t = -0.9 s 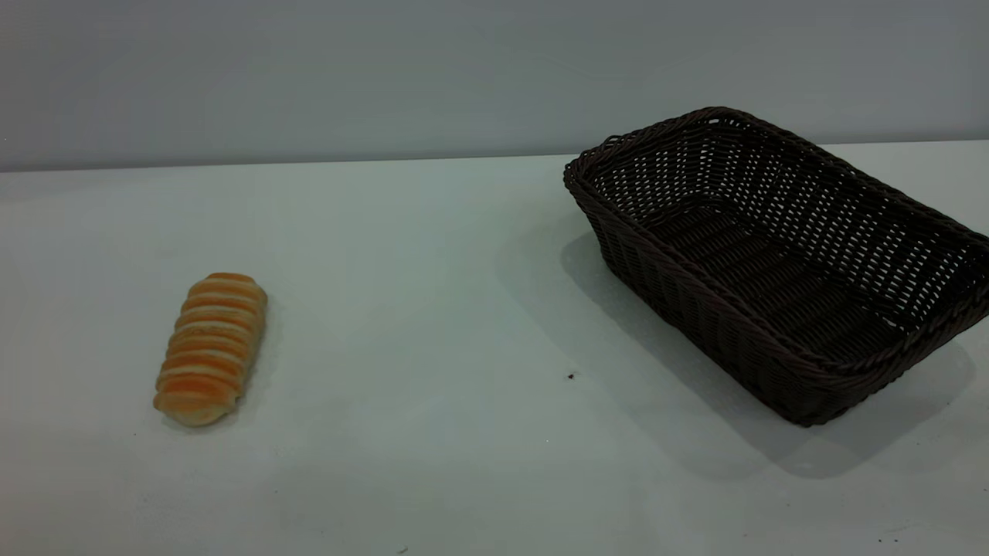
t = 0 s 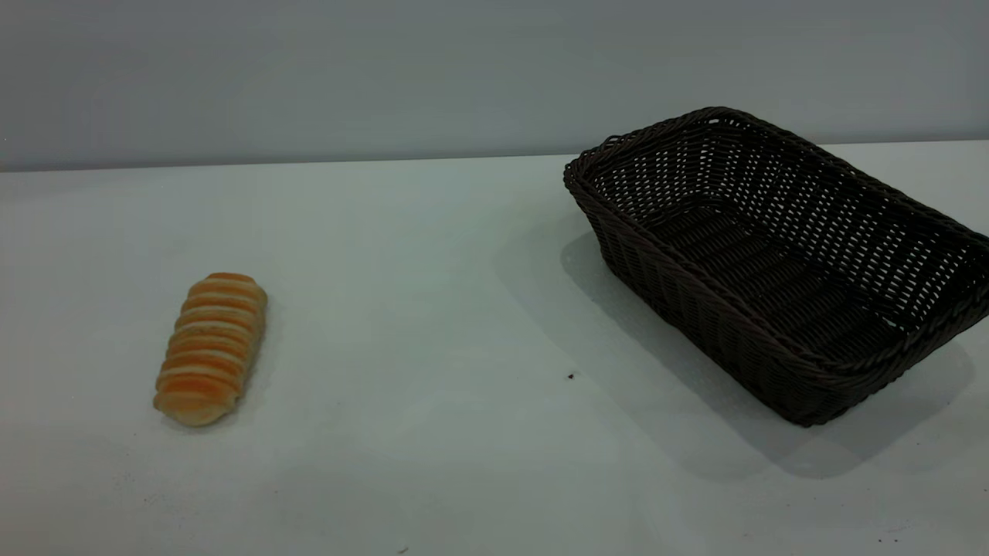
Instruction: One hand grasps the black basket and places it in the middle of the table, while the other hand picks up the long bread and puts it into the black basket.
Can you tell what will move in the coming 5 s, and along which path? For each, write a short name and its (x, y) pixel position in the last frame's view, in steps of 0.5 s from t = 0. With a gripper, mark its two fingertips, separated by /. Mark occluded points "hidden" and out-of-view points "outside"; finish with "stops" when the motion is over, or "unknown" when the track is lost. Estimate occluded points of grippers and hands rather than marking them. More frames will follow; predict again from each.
black wicker basket: (785, 266) (785, 266) (785, 266) (785, 266) (785, 266) (760, 264) (713, 260) (630, 267) (550, 278) stops
robot's left gripper: outside outside outside outside outside outside outside outside outside (62, 246)/(131, 245) (135, 334)/(198, 331)
robot's right gripper: outside outside outside outside (909, 296)/outside (889, 364)/(958, 413) (892, 338)/(904, 345) (752, 265)/(761, 268) (702, 288)/(714, 291) (728, 99)/(783, 102) outside

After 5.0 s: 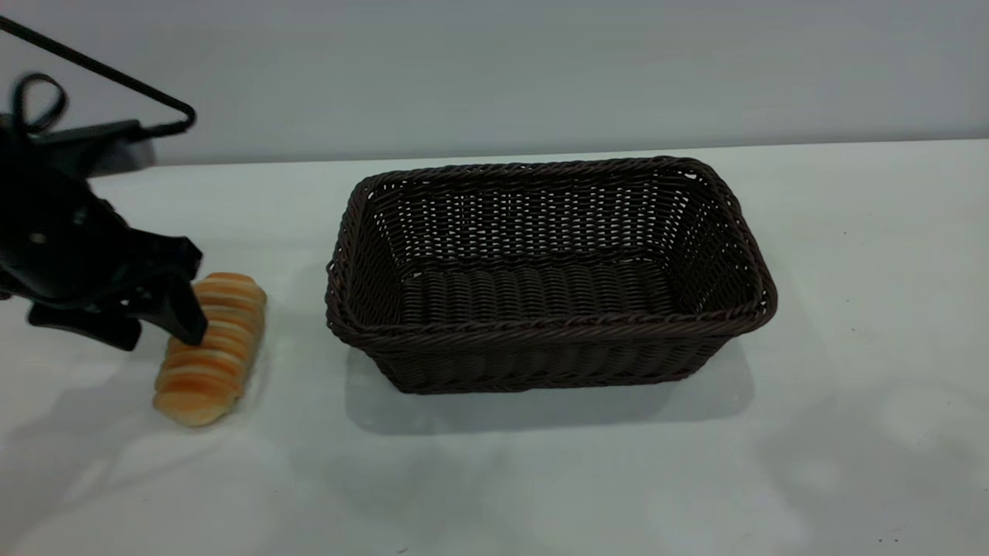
long ridged bread: (212, 349) (225, 346) (236, 182) (470, 228) (484, 274) (487, 303) stops
robot's left gripper: (129, 334)/(193, 330) (205, 355)/(251, 354) (227, 208)/(239, 207) (470, 226)/(483, 227) (469, 234)/(534, 248) outside outside outside outside outside outside

